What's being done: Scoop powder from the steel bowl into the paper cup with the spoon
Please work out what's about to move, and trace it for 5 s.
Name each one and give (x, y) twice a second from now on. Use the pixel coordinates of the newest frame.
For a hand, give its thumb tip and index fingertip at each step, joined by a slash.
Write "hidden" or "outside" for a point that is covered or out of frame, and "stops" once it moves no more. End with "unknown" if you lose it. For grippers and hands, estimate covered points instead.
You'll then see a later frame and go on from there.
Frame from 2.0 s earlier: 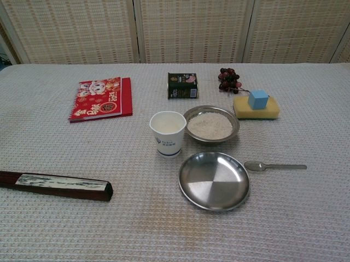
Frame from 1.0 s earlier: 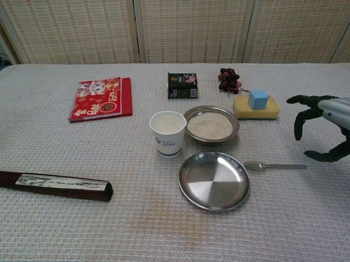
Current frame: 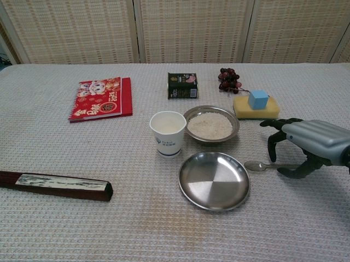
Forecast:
translucent grey plastic spoon: (275, 166) (275, 166) (275, 166) (276, 165) (275, 159) (276, 159) (276, 159) (281, 142) (272, 104) (240, 101) (231, 118)
five-fingered robot hand: (278, 169)/(273, 161) (276, 169)/(273, 162) (276, 170)/(273, 164) (275, 169)/(273, 163) (274, 163)/(272, 157) (275, 162)/(273, 157) (276, 163)/(276, 157) (281, 146)/(280, 140) (272, 107)/(272, 101) (242, 103)/(241, 98) (232, 121)/(230, 116)

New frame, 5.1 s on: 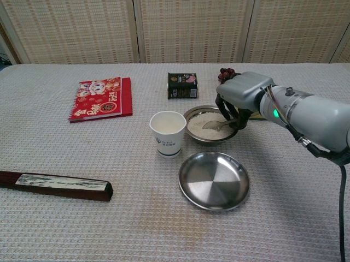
translucent grey plastic spoon: (229, 122) (228, 124) (232, 116) (231, 111) (205, 102) (189, 110) (189, 112) (189, 112) (189, 106) (199, 89) (227, 124)
five-fingered robot hand: (230, 125)/(228, 120) (227, 127)/(226, 122) (231, 118)/(232, 114) (229, 112)/(230, 108) (205, 103)/(205, 99) (189, 112)/(189, 108) (190, 115)/(188, 109) (193, 113)/(189, 108) (193, 108)/(188, 102) (202, 92)/(199, 86) (228, 128)/(227, 121)

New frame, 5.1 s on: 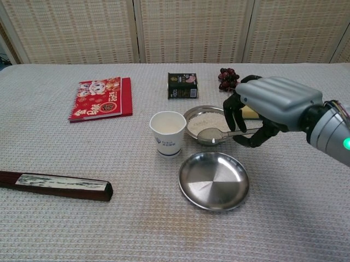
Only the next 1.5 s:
translucent grey plastic spoon: (233, 134) (216, 164) (221, 171) (221, 171)
five-fingered robot hand: (234, 138)/(233, 130) (216, 166)/(212, 158) (229, 166)/(215, 146) (257, 158)/(241, 115)

